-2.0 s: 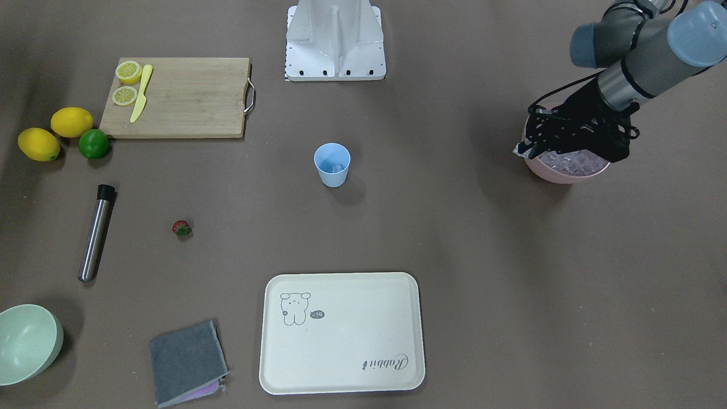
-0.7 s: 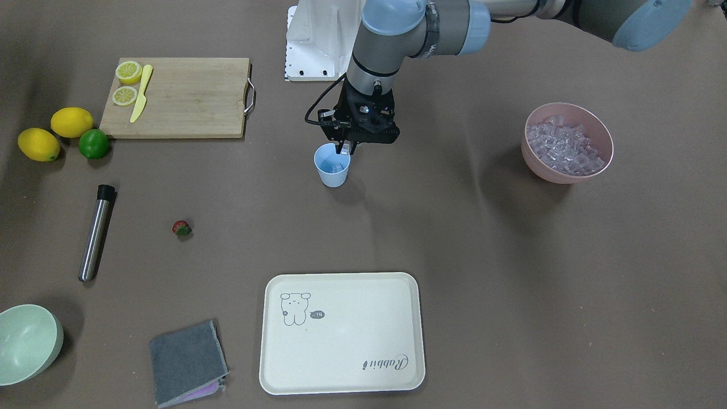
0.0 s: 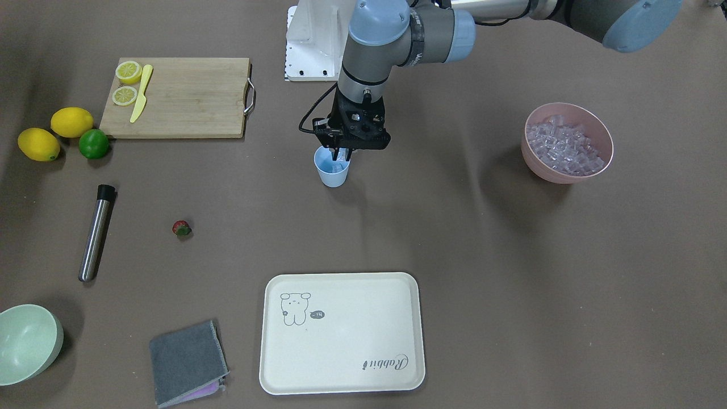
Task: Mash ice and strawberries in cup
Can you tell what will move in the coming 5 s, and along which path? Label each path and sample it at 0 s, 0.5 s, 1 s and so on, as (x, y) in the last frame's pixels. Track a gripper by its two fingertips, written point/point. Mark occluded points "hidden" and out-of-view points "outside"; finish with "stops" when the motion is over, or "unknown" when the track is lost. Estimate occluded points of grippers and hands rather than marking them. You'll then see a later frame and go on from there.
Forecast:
robot's left gripper: (345, 162)/(335, 161) (359, 158)/(322, 156) (414, 160)/(373, 158) (533, 165)/(493, 162) (670, 171)/(630, 164) outside outside outside outside outside outside

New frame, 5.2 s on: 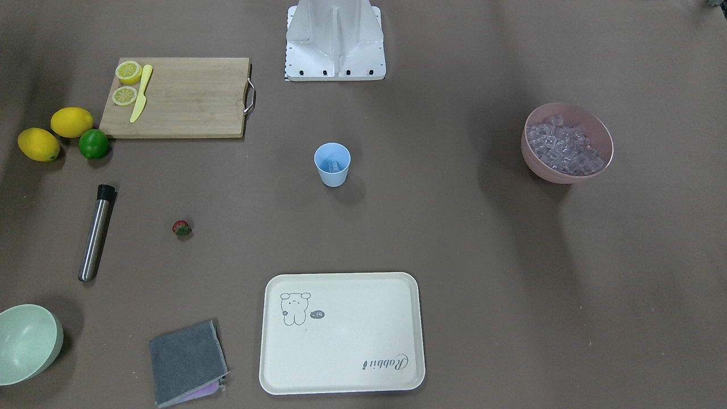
robot's right gripper: outside outside outside outside outside outside (20, 173)/outside (100, 190)/(50, 192) (136, 210)/(88, 213) (173, 218)/(128, 219) (189, 224)/(145, 225)

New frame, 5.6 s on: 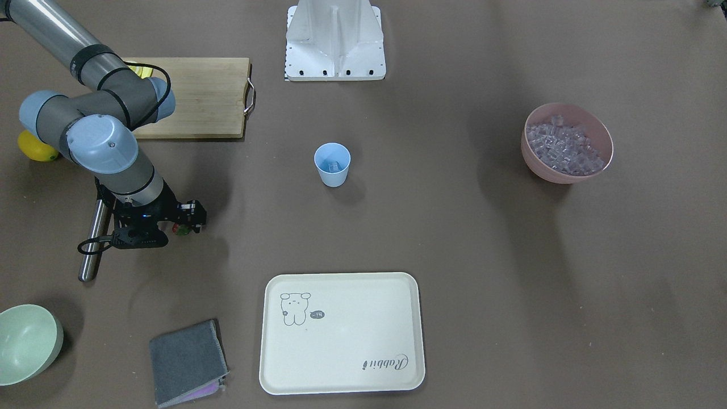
red strawberry: (182, 228) (190, 221) (198, 214) (206, 206) (239, 187) (274, 166) (308, 145) (319, 146) (324, 151) (330, 156) (335, 162)
robot's right gripper: (197, 231)/(157, 232) (194, 231)/(172, 232) (198, 232)/(182, 232) (215, 217)/(199, 216) (250, 178)/(234, 176) (304, 150)/(288, 148) (324, 147)/(308, 146) (331, 151)/(315, 149) (335, 157)/(320, 155) (340, 157)/(324, 155) (349, 156)/(310, 151)

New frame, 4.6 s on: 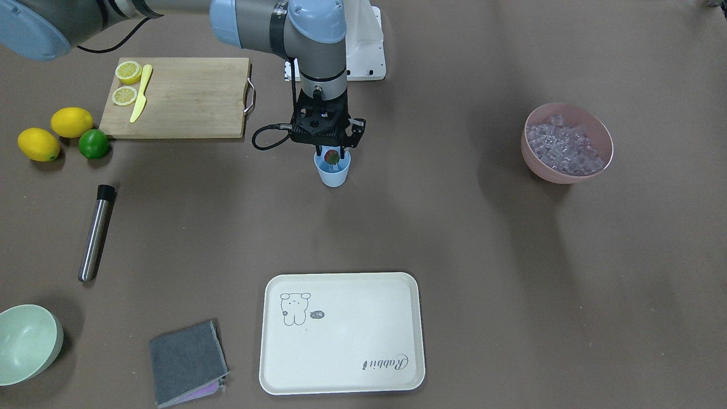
robot's right gripper: (341, 157)/(324, 155) (345, 157)/(304, 151) (284, 176)/(240, 170) (196, 214)/(147, 210) (125, 264)/(74, 264) (92, 278)/(43, 281) (103, 271)/(57, 274) (105, 263)/(63, 266) (106, 261)/(71, 264) (102, 261)/(83, 263) (105, 261)/(91, 262)

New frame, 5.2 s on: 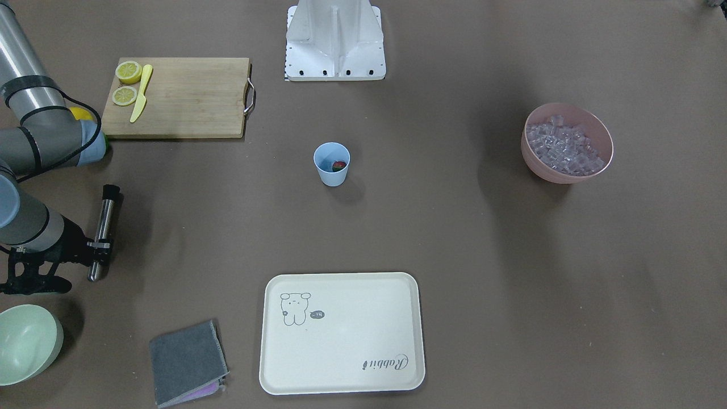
steel muddler with black tip: (103, 232) (104, 225) (105, 218) (151, 217) (212, 201) (273, 175) (293, 164) (312, 153) (316, 152) (321, 153) (329, 153)
robot's right gripper: (106, 261)/(93, 262) (103, 263)/(88, 264) (103, 248)/(87, 251) (127, 247)/(112, 251) (217, 223)/(203, 230) (266, 186)/(253, 196) (299, 161)/(286, 171) (318, 146)/(304, 155) (317, 149)/(302, 157) (326, 146)/(311, 155) (335, 147)/(320, 155)

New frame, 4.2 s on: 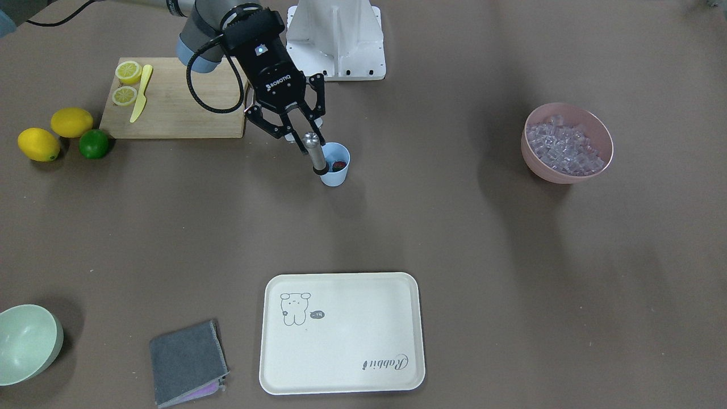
steel muddler with black tip: (316, 153) (324, 153) (332, 153) (339, 152) (339, 150) (339, 149) (338, 147) (335, 144) (332, 148) (330, 151) (312, 157)
robot's right gripper: (319, 149)/(304, 157) (332, 144)/(317, 153) (339, 148)/(325, 157) (347, 148)/(334, 157) (346, 156)/(334, 165) (345, 157)/(332, 165) (348, 141)/(336, 151) (344, 141)/(332, 151) (342, 146)/(330, 155) (346, 146)/(334, 155) (329, 152)/(315, 162)

